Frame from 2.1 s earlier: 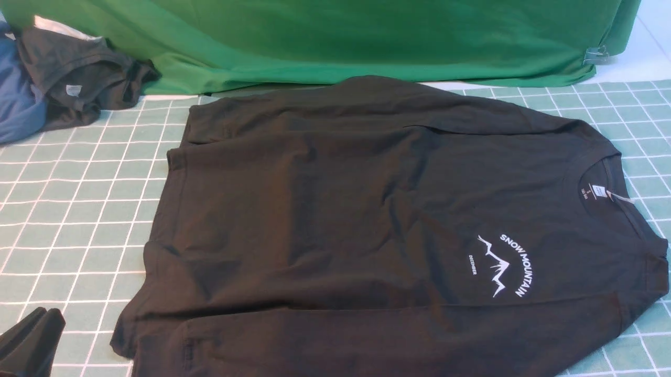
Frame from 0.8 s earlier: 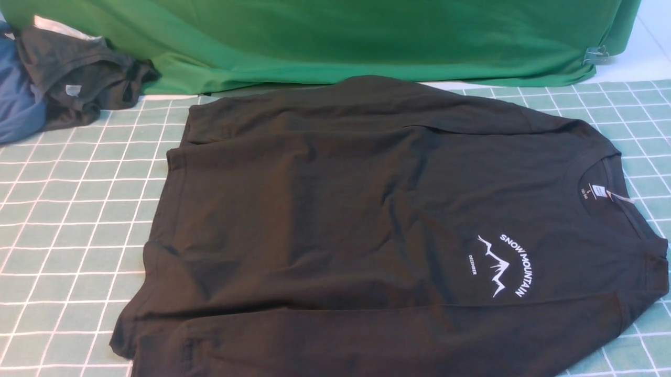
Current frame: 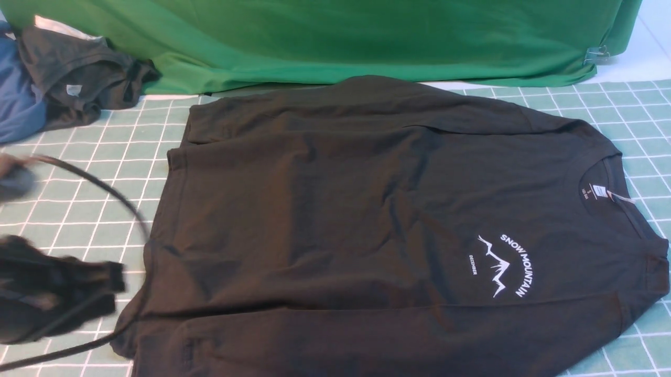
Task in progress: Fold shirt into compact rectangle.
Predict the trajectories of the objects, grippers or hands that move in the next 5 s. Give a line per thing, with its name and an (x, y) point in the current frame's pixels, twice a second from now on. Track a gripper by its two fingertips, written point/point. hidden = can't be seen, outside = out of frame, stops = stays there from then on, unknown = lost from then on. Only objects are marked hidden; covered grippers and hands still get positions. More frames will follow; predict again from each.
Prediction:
black long-sleeved shirt: (384, 237) (384, 237) (384, 237) (384, 237) (384, 237) (382, 238) (382, 239) (382, 240) (382, 239) (374, 231) (362, 220)
robot's left gripper: (100, 300)/(102, 300) (149, 343)/(149, 343) (146, 333)/(148, 333) (132, 326)/(173, 326) (145, 344)/(166, 344) (150, 371)/(152, 371) outside outside outside (120, 233)/(121, 233) (124, 134)/(124, 134)
robot's right gripper: outside outside (663, 230)/(665, 229) (663, 226)/(665, 225) (663, 227)/(665, 227) (663, 225)/(665, 224) (665, 216)/(667, 215) (665, 216)/(667, 215) (666, 210)/(669, 209) (661, 214)/(665, 212) (664, 205)/(667, 204)

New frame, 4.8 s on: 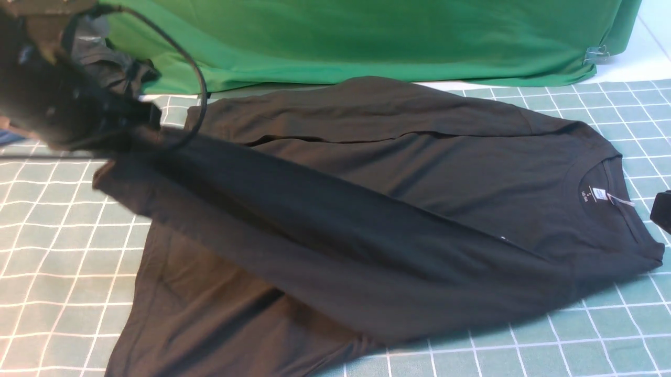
robot's left gripper: (118, 147)/(119, 147) (144, 155)/(145, 155) (115, 142)/(140, 144) (345, 282)/(347, 283) (369, 303)/(416, 319) (378, 335)/(419, 346) (408, 325)/(425, 329) (447, 362)/(447, 362) outside (410, 323)/(438, 332) (428, 325)/(476, 337)
robot's right gripper: (663, 206)/(667, 205) (664, 205)/(667, 204) (626, 247)/(630, 246) (618, 218)/(638, 211) (626, 216)/(647, 209) (626, 216)/(647, 209) (626, 214)/(647, 207) (624, 209)/(645, 203) stops

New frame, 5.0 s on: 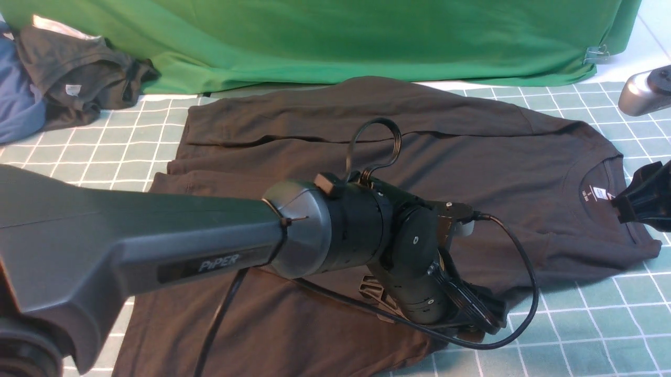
black long-sleeved shirt: (363, 223) (365, 223) (393, 247) stops
robot's left gripper: (428, 325)/(476, 337) (448, 327)/(450, 328) outside outside (293, 186)/(294, 187) (180, 143)/(184, 142) (186, 155)/(214, 148) (187, 144)/(213, 139) (191, 159)/(216, 153) (202, 162)/(207, 162) (190, 145)/(191, 145)
robot's right gripper: (623, 208)/(645, 201) (623, 208)/(645, 201) (621, 202)/(643, 195) (620, 198)/(642, 190) (620, 198)/(642, 190) (620, 198)/(642, 190) (620, 197)/(641, 189) (618, 191)/(640, 183) (616, 184)/(638, 177) stops

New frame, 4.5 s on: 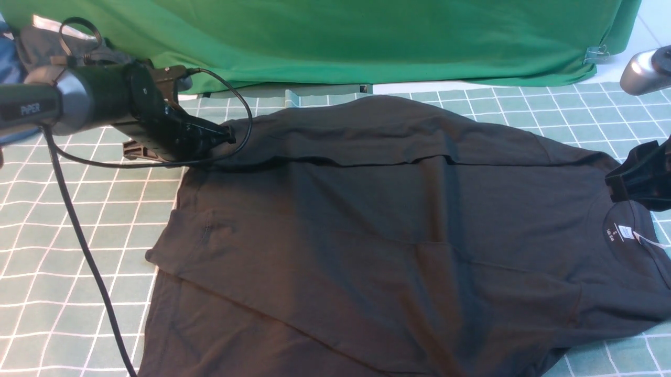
robot's left gripper: (202, 162)/(207, 162) (190, 145)/(191, 145) (181, 141)/(203, 141) (190, 160)/(210, 159) (194, 140)/(195, 140) (186, 136)/(188, 136) (189, 153)/(190, 153) (206, 280)/(207, 280) (182, 308)/(213, 306) outside outside
robot's right gripper: (616, 184)/(638, 177) (616, 184)/(638, 178) (616, 184)/(638, 178) (616, 184)/(638, 178) (616, 184)/(638, 178) (626, 176)/(648, 168) (642, 156)/(666, 148) (640, 162)/(664, 155) (640, 163)/(664, 155) (643, 172)/(667, 164) (641, 166)/(665, 159)

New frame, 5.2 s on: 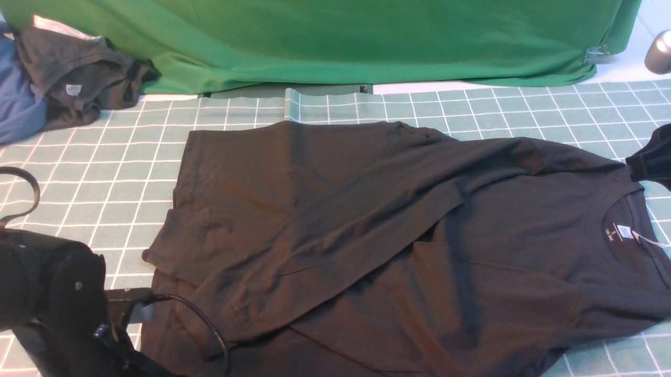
black long-sleeved shirt: (394, 259) (393, 260) (393, 261) (392, 262) (392, 262) (389, 257) (399, 234) (403, 223) stops
robot's left gripper: outside outside outside outside outside (79, 359)/(80, 359) (146, 185)/(146, 185) (162, 118)/(163, 118) (204, 195)/(206, 195) (188, 198)/(226, 199) (218, 204)/(222, 204)
robot's right gripper: (641, 166)/(665, 159) (650, 212)/outside (521, 366)/(535, 336) outside/(479, 374) outside (521, 352)/(522, 347) (506, 188)/(508, 184) (461, 147)/(462, 144) (456, 159)/(458, 156) (452, 161)/(454, 158) (451, 161)/(453, 158)

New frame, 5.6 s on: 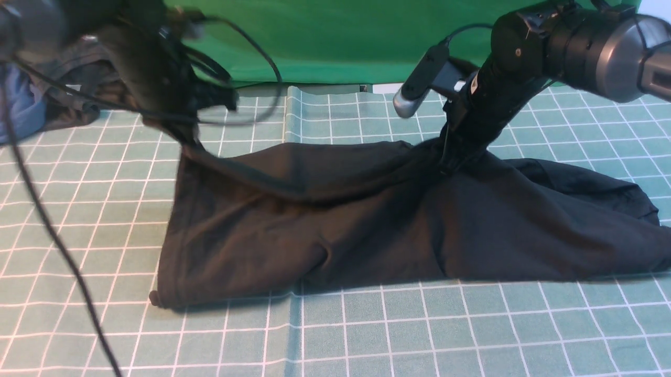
black long-sleeved shirt: (398, 220) (386, 194) (398, 203) (398, 205) (398, 205) (398, 205) (398, 204) stops
robot's left gripper: (187, 136)/(187, 136) (141, 116)/(142, 116) (161, 126)/(162, 126) (255, 155)/(256, 155) (316, 193)/(316, 193) (267, 134)/(267, 134) (245, 177)/(246, 177) (217, 253)/(217, 253) (217, 249)/(217, 249) (217, 249)/(218, 249) (198, 232)/(199, 232)
robot's right gripper: (449, 153)/(451, 150) (431, 112)/(433, 109) (413, 126)/(420, 116) (415, 105)/(435, 84) (441, 64)/(442, 63) (480, 87)/(482, 86) (630, 122)/(639, 120) (563, 171)/(587, 165) (536, 179)/(554, 173) (562, 140)/(564, 139) (576, 136)/(598, 127)

